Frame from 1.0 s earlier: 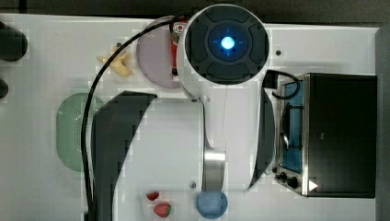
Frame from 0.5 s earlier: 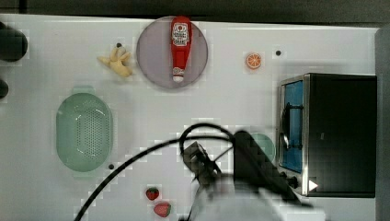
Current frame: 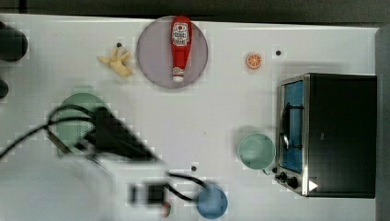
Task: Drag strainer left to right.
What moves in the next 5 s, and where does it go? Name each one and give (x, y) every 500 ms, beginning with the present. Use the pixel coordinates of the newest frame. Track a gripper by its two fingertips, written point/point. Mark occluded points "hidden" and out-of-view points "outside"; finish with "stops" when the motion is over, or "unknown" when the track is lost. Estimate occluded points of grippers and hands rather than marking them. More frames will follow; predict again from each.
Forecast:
green oval strainer: (85, 132) (85, 132) (85, 134) (85, 135) (90, 132) (93, 134) (110, 133) (137, 131) (164, 128) (185, 129) (204, 130)
gripper: (148, 176)/(115, 141) (87, 171)/(70, 144) (74, 161)/(68, 132) (83, 152)/(81, 125) (108, 158)/(109, 134) (111, 157)/(112, 132) (125, 144)/(127, 120) (157, 145)/(160, 121) (182, 140)/(186, 116) (208, 139)/(211, 115) (221, 142)/(223, 118)

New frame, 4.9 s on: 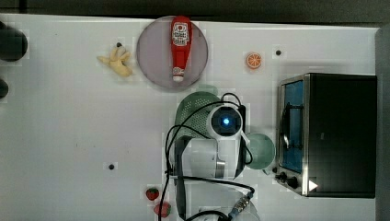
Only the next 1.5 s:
green oval strainer: (202, 129) (211, 132) stops
gripper: (218, 142)/(219, 118) (226, 146)/(224, 122) (224, 140)/(210, 113) (231, 156)/(210, 119)

